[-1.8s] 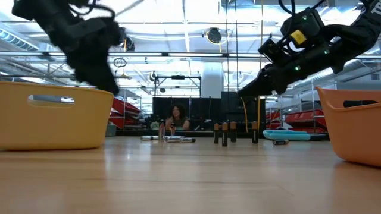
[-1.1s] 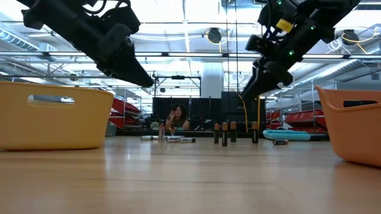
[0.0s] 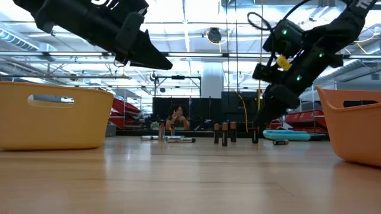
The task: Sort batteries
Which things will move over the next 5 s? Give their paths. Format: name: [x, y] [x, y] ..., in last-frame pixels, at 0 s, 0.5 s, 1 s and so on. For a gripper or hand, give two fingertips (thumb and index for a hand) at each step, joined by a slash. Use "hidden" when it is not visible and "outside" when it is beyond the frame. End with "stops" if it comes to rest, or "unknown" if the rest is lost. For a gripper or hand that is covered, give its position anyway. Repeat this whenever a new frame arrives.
black and copper battery: [255, 133] [255, 133] [289, 88] [355, 17] [360, 28] [351, 46] hidden hidden hidden hidden [292, 141]
orange plastic basket: [358, 125] [358, 125] [358, 125] [358, 125] [358, 125] [358, 125] [355, 124] [350, 121] [344, 119] stops
hand on the left: [176, 115]/[174, 111] [177, 113]/[177, 109] [177, 113]/[179, 108] [176, 112]/[178, 107] [174, 117]/[176, 113] [172, 123]/[174, 121] [176, 125]/[179, 123] stops
hand on the right: [180, 119]/[179, 117] [181, 113]/[180, 108] [181, 113]/[181, 108] [182, 113]/[181, 109] [180, 118]/[179, 115] [179, 123]/[177, 122] stops
robot's left gripper: [170, 66]/[172, 65] [170, 64]/[172, 63] [170, 64]/[172, 64] [174, 73]/[175, 75] [175, 60]/[178, 61] [176, 62]/[178, 63] [173, 65]/[175, 66] [173, 66]/[175, 68] [173, 67]/[175, 68] [173, 69]/[175, 70] [172, 71]/[174, 73]
robot's right gripper: [252, 127]/[252, 125] [249, 143]/[249, 140] [247, 137]/[247, 137] [298, 52]/[295, 54] [353, 56]/[348, 60] [375, 54]/[371, 59] outside outside [362, 145]/[360, 145] [342, 123]/[340, 122] [329, 138]/[325, 137]

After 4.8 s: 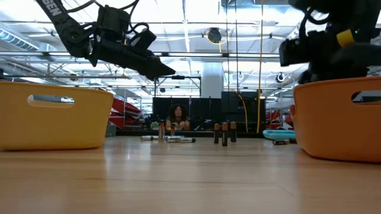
hand on the left: [175, 125]/[177, 124] [175, 125]/[177, 124] [174, 125]/[177, 123] [173, 124]/[176, 122] [173, 124]/[176, 122] outside [175, 117]/[177, 114] [173, 115]/[175, 112] [173, 114]/[175, 110] [174, 115]/[176, 111] [174, 112]/[176, 107]
hand on the right: [182, 124]/[180, 123] [182, 124]/[180, 123] [182, 125]/[180, 124] [183, 125]/[181, 125] [183, 125]/[181, 125] outside [180, 117]/[178, 114] [178, 115]/[176, 112] [178, 114]/[175, 110] [179, 115]/[176, 111] [180, 113]/[178, 108]
robot's left gripper: [172, 70]/[174, 71] [173, 71]/[174, 73] [173, 73]/[174, 74] [174, 73]/[176, 73] [178, 78]/[179, 78] [178, 79]/[179, 79] [179, 78]/[179, 78] [178, 80]/[178, 80] [177, 82]/[177, 83] [178, 81]/[178, 80] [175, 85]/[175, 83]
robot's right gripper: [320, 129]/[319, 128] [329, 139]/[325, 138] [313, 83]/[312, 82] [288, 99]/[290, 97] [290, 124]/[289, 123] [284, 130]/[279, 127] [283, 137]/[278, 134] [287, 139]/[282, 136] [308, 138]/[299, 135] [323, 149]/[317, 147] [294, 123]/[294, 122]

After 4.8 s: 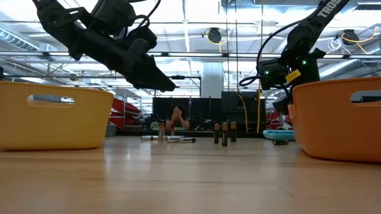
black and copper battery: [233, 132] [233, 132] [233, 132] [233, 132] [233, 132] [233, 132] [233, 132] [237, 125] [256, 88] hidden hidden
orange plastic basket: [342, 119] [342, 119] [342, 119] [342, 119] [342, 119] [342, 119] [342, 119] [342, 119] [342, 119] [343, 114] [341, 106]
robot's left gripper: [174, 88]/[175, 86] [175, 85]/[175, 83] [178, 81]/[179, 79] [180, 78]/[181, 76] [178, 73]/[178, 72] [171, 89]/[171, 89] [169, 93]/[169, 93] [167, 96]/[167, 97] [166, 97]/[166, 98] [164, 102]/[163, 102] [164, 100]/[164, 101]
robot's right gripper: [320, 148]/[319, 147] [283, 74]/[282, 75] [343, 105]/[342, 106] [341, 108]/[335, 112] [260, 90]/[259, 91] [240, 112]/[236, 111] [233, 130]/[229, 128] [236, 140]/[235, 139] [258, 93]/[257, 93] [324, 108]/[324, 110] [336, 139]/[336, 141]

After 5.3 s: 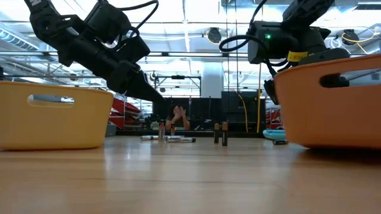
black and copper battery: [280, 142] [280, 142] [280, 142] hidden hidden hidden hidden hidden [299, 59] hidden hidden
orange plastic basket: [336, 103] [331, 114] [330, 119] [329, 119] [327, 119] stops
hand on the left: [175, 112]/[176, 106] [175, 112]/[176, 106] [174, 112]/[176, 107] [174, 112]/[175, 107] [174, 113]/[175, 108] [174, 114]/[174, 110] [174, 115]/[174, 112] [173, 118]/[174, 115] [171, 122]/[174, 121] stops
hand on the right: [182, 112]/[182, 106] [181, 112]/[180, 107] [180, 112]/[179, 108] [180, 113]/[180, 109] [180, 114]/[180, 110] [180, 113]/[180, 108] [181, 112]/[183, 108] [182, 115]/[182, 112] [182, 120]/[178, 119] [183, 124]/[181, 123] [183, 125]/[182, 124]
robot's right gripper: [337, 138]/[336, 141] [308, 96]/[307, 99] [267, 113]/[265, 111] [277, 138]/[267, 135] [291, 138]/[280, 136] [291, 150]/[279, 146] [283, 148]/[282, 148] [271, 89]/[271, 89] [317, 84]/[317, 84] [326, 125]/[321, 124] [263, 69]/[264, 70]

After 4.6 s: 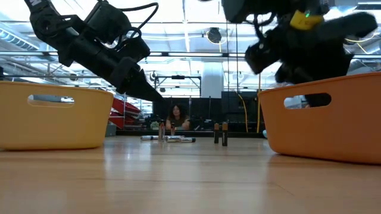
black and copper battery: [216, 133] [216, 133] [216, 133] [216, 133] [219, 132] [227, 129] [279, 43] [323, 24] hidden hidden hidden
hand on the right: [183, 125]/[182, 124] [183, 125]/[182, 124] [183, 125]/[182, 124] [183, 125]/[182, 124] [183, 125]/[182, 124] [183, 125]/[182, 124] [182, 125]/[180, 124] [181, 124]/[178, 124] [182, 124]/[179, 124] [182, 122]/[180, 120] [177, 112]/[177, 106]
robot's left gripper: [164, 101]/[164, 101] [164, 99]/[163, 99] [158, 94]/[157, 95] [150, 88]/[149, 89] [150, 89]/[149, 89] [150, 89]/[149, 90] [148, 92]/[147, 93] [149, 91]/[148, 91] stops
robot's right gripper: [331, 116]/[325, 117] [246, 72]/[248, 72] [224, 101]/[225, 100] [211, 124]/[213, 123] [211, 130]/[213, 128] [217, 132]/[217, 132] [243, 44]/[243, 45] [312, 82]/[312, 84] [299, 72]/[300, 83] [228, 73]/[228, 77] [210, 93]/[210, 96]

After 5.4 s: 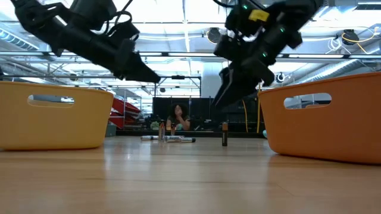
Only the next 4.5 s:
hand on the right: [177, 111]/[177, 106] [177, 111]/[178, 106] [177, 111]/[178, 106] [177, 111]/[178, 106] [177, 111]/[178, 106] [183, 114]/[185, 110] [185, 115]/[187, 111] [185, 115]/[186, 112] [185, 115]/[187, 112] [183, 116]/[183, 113]
robot's left gripper: [159, 79]/[160, 79] [161, 72]/[163, 71] [157, 82]/[160, 81] [156, 86]/[158, 85] [161, 79]/[163, 77] stops
robot's right gripper: [217, 107]/[213, 106] [226, 121]/[222, 118] [223, 114]/[218, 113] [218, 110]/[212, 110] [220, 120]/[213, 119] [222, 122]/[215, 121] [227, 105]/[219, 105] [244, 123]/[234, 121] [231, 130]/[220, 129] [222, 132]/[216, 131]

